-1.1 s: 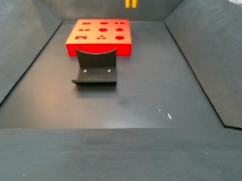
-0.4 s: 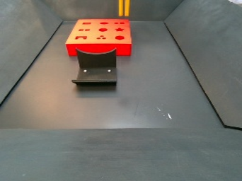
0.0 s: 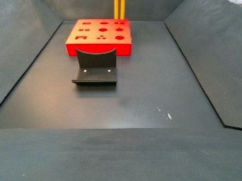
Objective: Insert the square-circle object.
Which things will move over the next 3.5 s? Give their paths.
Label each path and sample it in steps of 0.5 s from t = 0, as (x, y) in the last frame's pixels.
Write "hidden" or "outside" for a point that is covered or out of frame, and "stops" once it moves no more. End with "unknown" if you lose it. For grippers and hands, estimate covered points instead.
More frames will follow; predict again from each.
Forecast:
yellow square-circle peg: (119, 5) (118, 7) (119, 8) (118, 8) (118, 8) (119, 8) (121, 9) (118, 12)

